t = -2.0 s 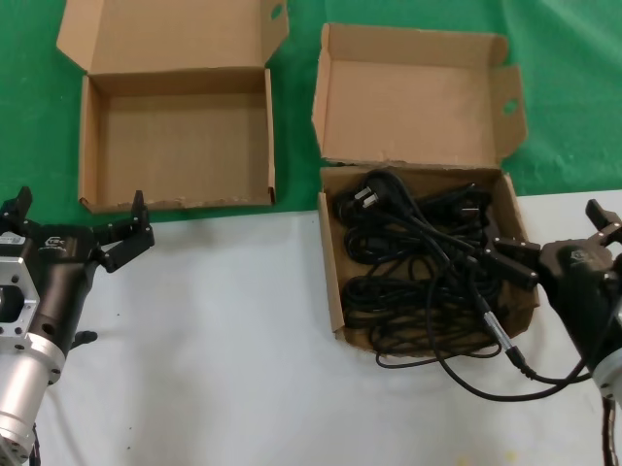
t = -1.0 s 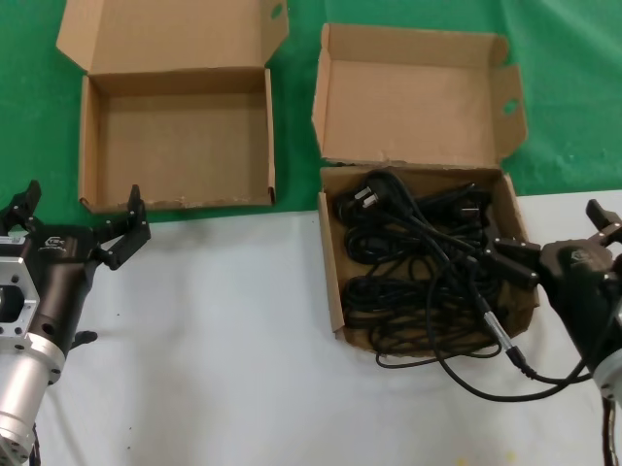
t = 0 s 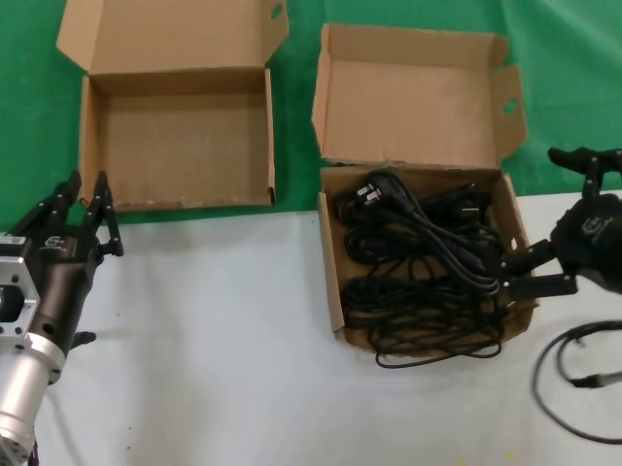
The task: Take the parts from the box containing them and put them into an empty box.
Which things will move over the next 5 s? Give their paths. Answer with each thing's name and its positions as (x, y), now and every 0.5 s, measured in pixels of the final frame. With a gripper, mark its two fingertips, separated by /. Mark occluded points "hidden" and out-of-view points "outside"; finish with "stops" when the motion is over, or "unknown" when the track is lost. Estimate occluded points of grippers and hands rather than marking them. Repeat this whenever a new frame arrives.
bundled black power cord: (431, 231) (431, 231) (431, 231) (431, 231) (428, 228) (424, 214) (396, 178) (327, 124) (278, 98) (259, 111) (240, 125)
robot's left gripper: (73, 174)/(106, 176) (86, 173)/(95, 174) stops
robot's right gripper: (473, 249)/(548, 161) (478, 308)/(512, 206) (452, 307)/(476, 212) (430, 285)/(447, 215) (424, 256)/(432, 223) (424, 239)/(428, 224) (430, 184)/(432, 172) (354, 115)/(355, 101) (253, 95)/(252, 82) (214, 87)/(213, 69) (278, 46)/(285, 5)

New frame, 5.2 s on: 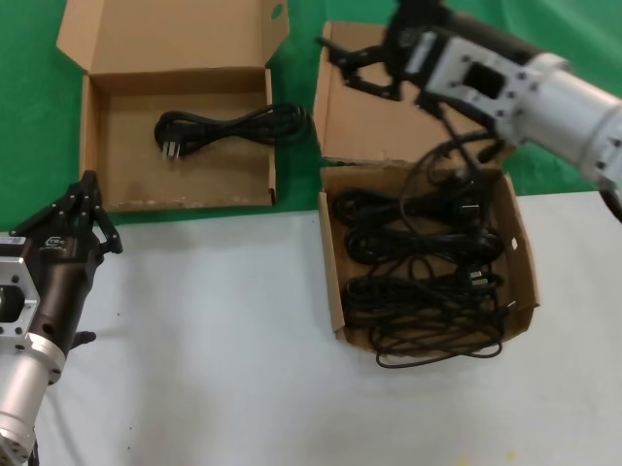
robot's left gripper: (87, 173)/(94, 174) (87, 173)/(94, 174) (78, 175)/(101, 176) (63, 179)/(113, 181) (40, 187)/(130, 190) (29, 193)/(136, 196) stops
robot's right gripper: (324, 34)/outside (364, 82)/outside (372, 109)/(448, 12) (390, 130)/(479, 51) (415, 155)/(512, 97) (446, 184)/(546, 147) (479, 217)/(580, 200) (482, 221)/(583, 205) stops

